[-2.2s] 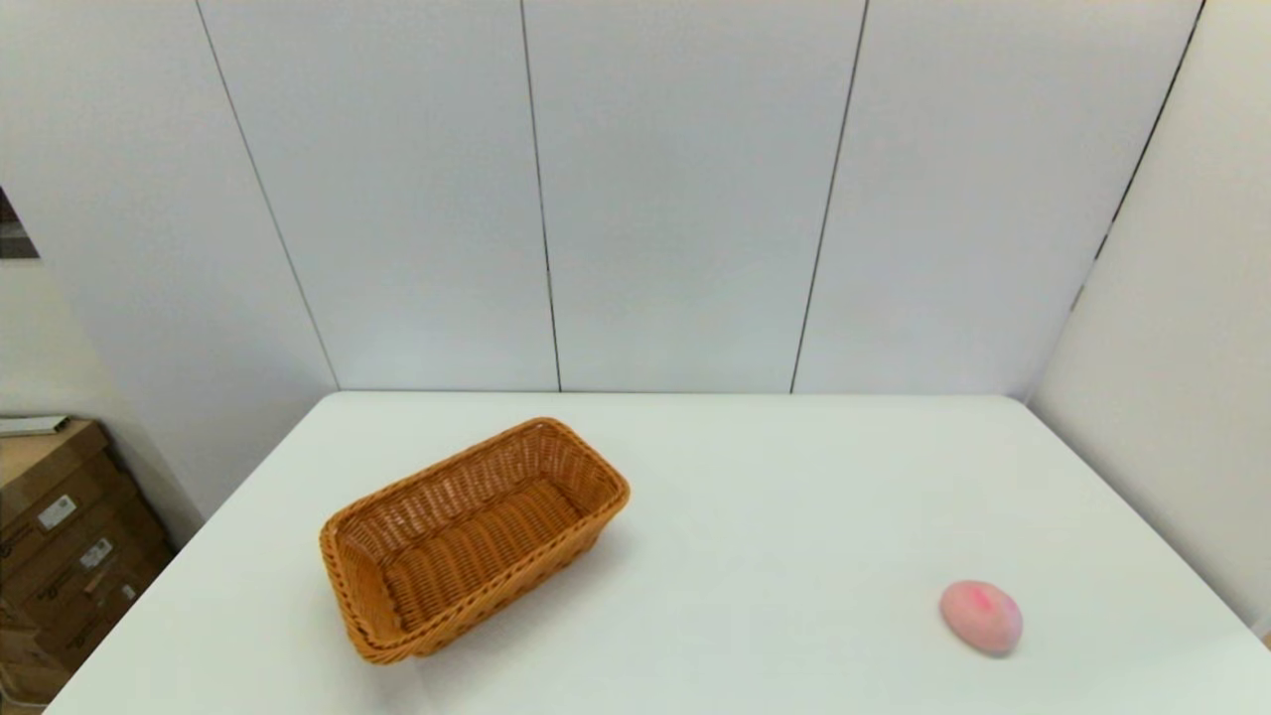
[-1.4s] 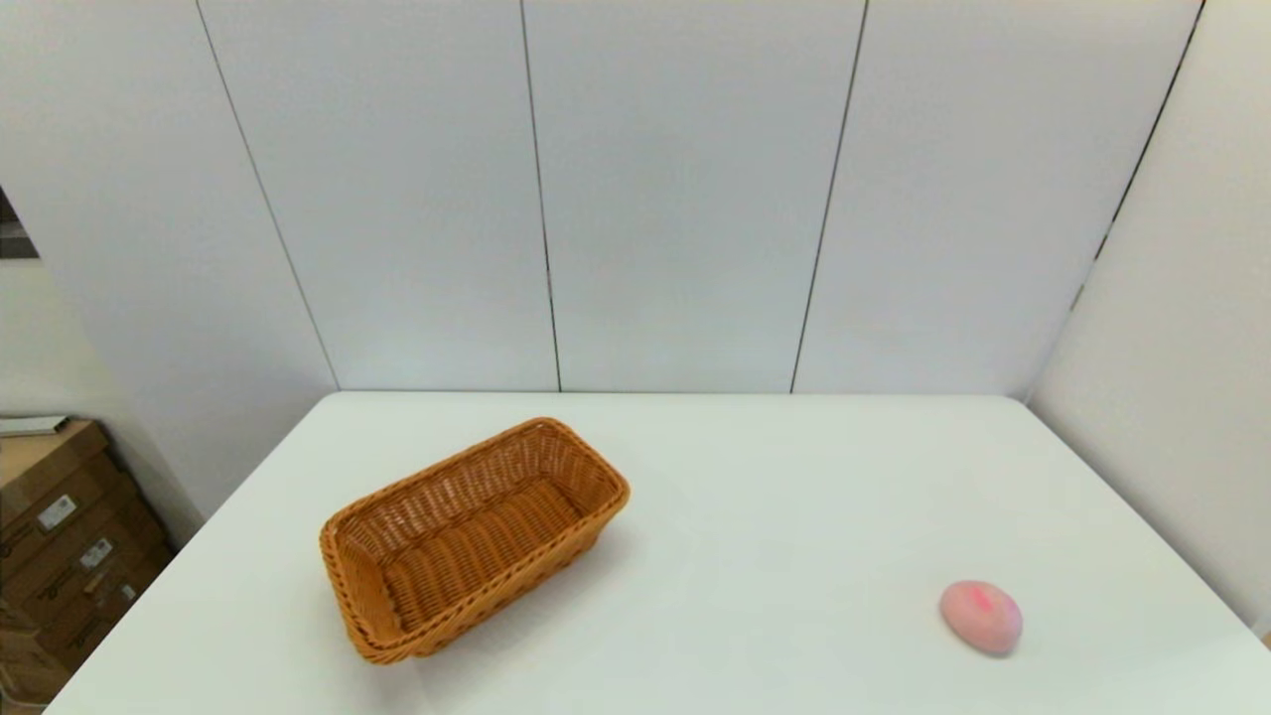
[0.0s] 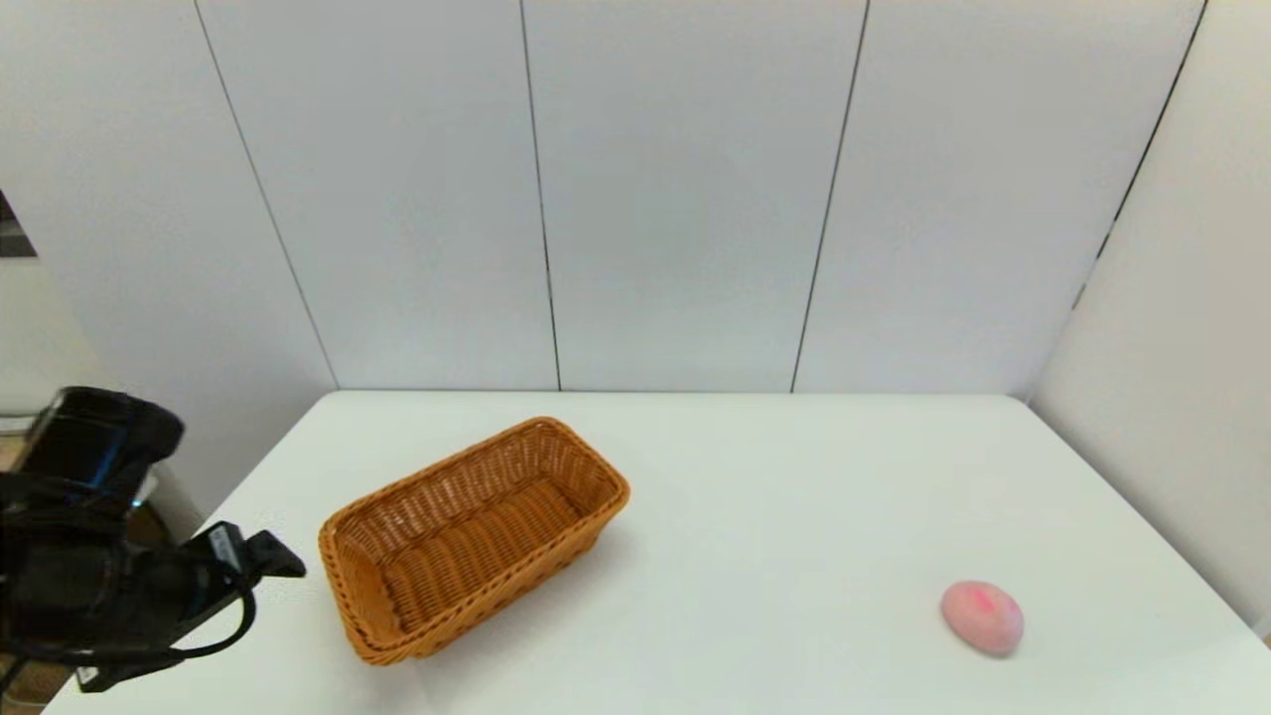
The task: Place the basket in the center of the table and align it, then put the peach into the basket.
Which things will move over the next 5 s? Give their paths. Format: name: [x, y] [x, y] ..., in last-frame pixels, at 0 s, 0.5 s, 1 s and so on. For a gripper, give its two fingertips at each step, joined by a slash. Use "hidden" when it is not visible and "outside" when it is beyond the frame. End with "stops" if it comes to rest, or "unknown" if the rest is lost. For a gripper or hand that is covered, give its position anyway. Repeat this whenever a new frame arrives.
brown wicker basket: [475, 538] [478, 536] [481, 534] [486, 529] [520, 487] [644, 476] [667, 525] [698, 543] [721, 557] stops
left gripper: [306, 572]/[187, 651] [346, 574]/[257, 631] [386, 576]/[327, 611] [423, 575]/[394, 589] [435, 536]/[419, 546] [527, 516]/[506, 527] [552, 548]/[534, 560] [578, 561]/[560, 570] [599, 571]/[581, 579] stops

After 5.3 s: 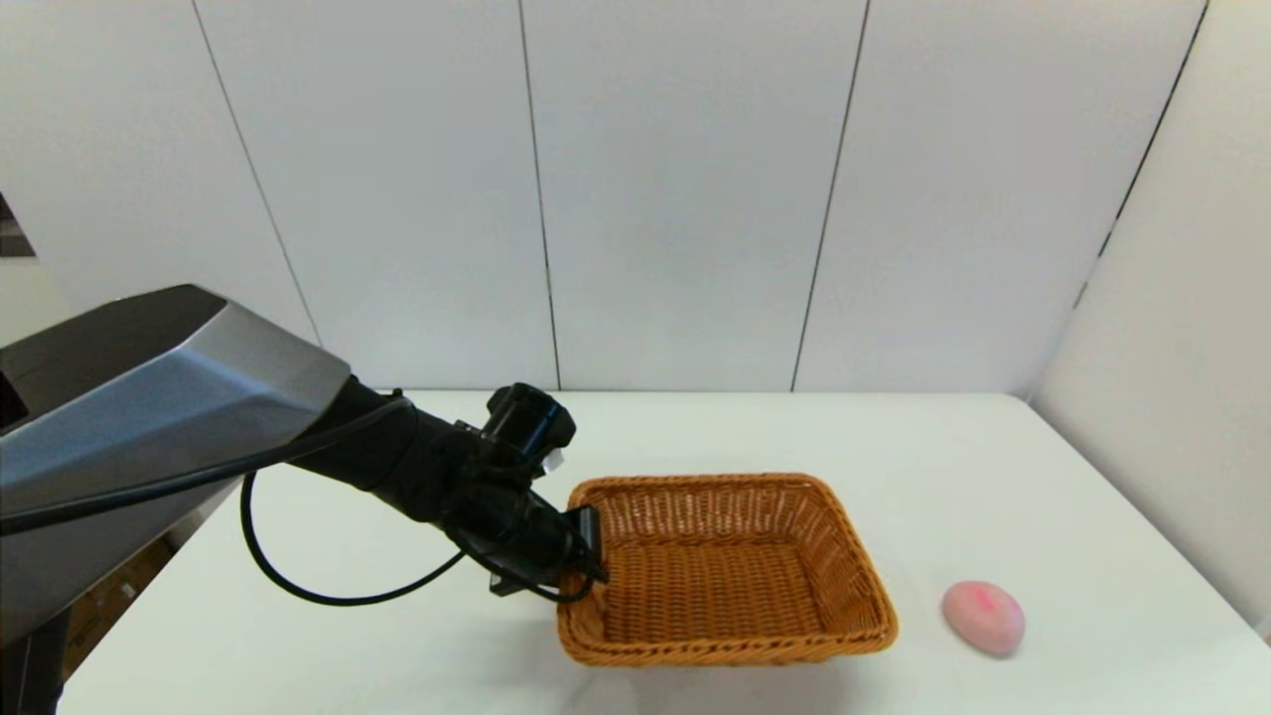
pink peach: [981, 616] [981, 616] [981, 616] [981, 616] [981, 616] [981, 616] [981, 616] [981, 616] [981, 616] [981, 616] [959, 592]
left gripper: [608, 578]/[588, 586] [618, 526]/[566, 552] [459, 418]/[390, 456] [66, 419]/[10, 453] outside outside outside outside outside outside outside
right gripper: outside outside outside outside outside outside outside outside [1010, 624]/[1070, 603] [982, 619]/[1026, 597] [946, 592]/[980, 572]

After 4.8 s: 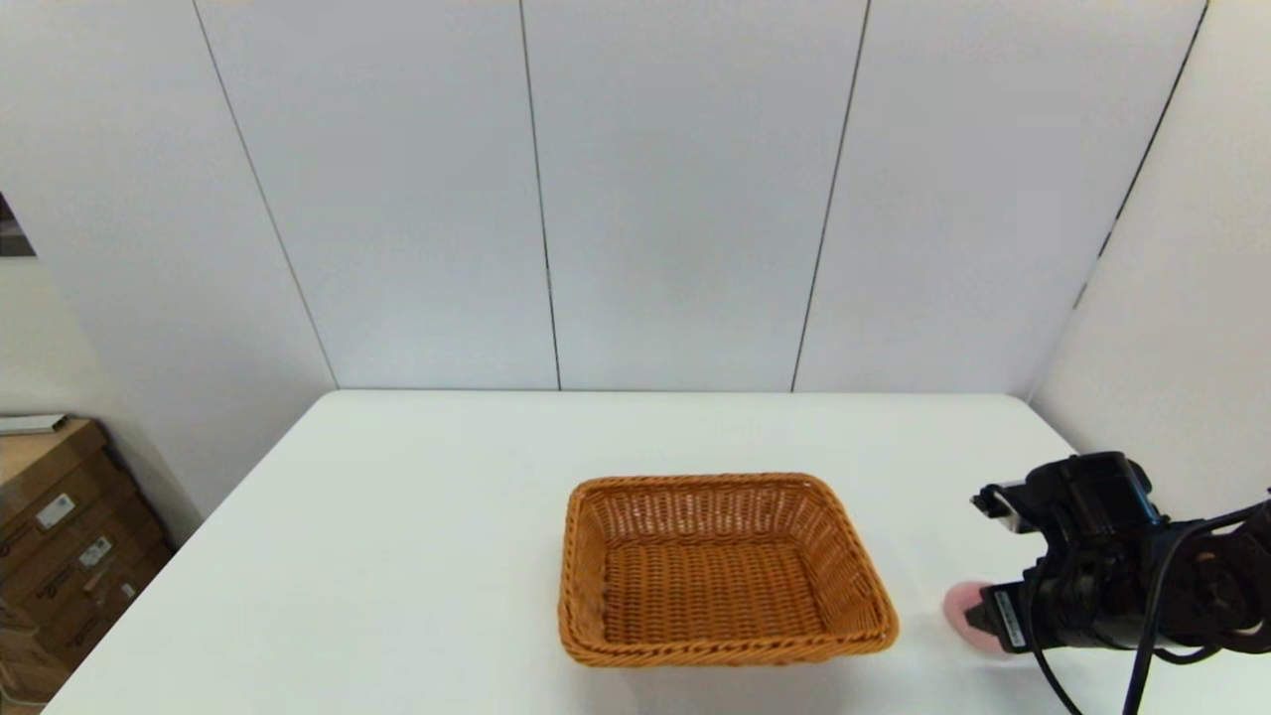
pink peach: [981, 616] [927, 558] [872, 500] [820, 472] [772, 506] [724, 540] [701, 556] stops
right gripper: [965, 616]/[999, 594] [918, 558]/[951, 540] [871, 500]/[904, 485] [830, 458]/[866, 446] [799, 448]/[849, 436] [769, 439]/[832, 426] outside outside outside outside outside

